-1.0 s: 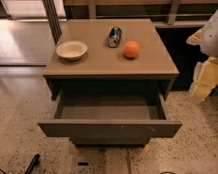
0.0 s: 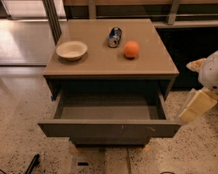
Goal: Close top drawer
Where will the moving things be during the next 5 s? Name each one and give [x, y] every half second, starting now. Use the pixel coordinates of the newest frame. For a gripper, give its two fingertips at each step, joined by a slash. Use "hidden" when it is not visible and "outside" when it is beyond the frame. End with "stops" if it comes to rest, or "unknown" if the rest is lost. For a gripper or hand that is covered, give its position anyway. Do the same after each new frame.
grey drawer with scratch marks: [110, 114] [110, 114] [110, 114] [110, 114] [110, 114] [110, 114] [110, 114] [110, 113] [110, 109] [110, 105] [110, 101]
robot gripper with yellow fingers: [178, 122]/[187, 66] [155, 131]/[174, 90] [148, 125]/[165, 100] [149, 117]/[158, 104] [149, 120]/[155, 111] [149, 123]/[152, 119] [146, 127]/[147, 125] [142, 130]/[143, 128] [138, 128]/[139, 126] [135, 123]/[136, 121] [132, 117]/[134, 115]

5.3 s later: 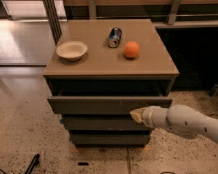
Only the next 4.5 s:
robot gripper with yellow fingers: [130, 113]/[132, 111] [131, 109]/[132, 107] [131, 104]/[133, 103] [132, 104]/[133, 103] [134, 106]/[135, 105] [139, 116]/[141, 115] [145, 126]/[146, 124] [145, 125]/[146, 124] [141, 131]/[150, 119] [137, 137]/[154, 114]

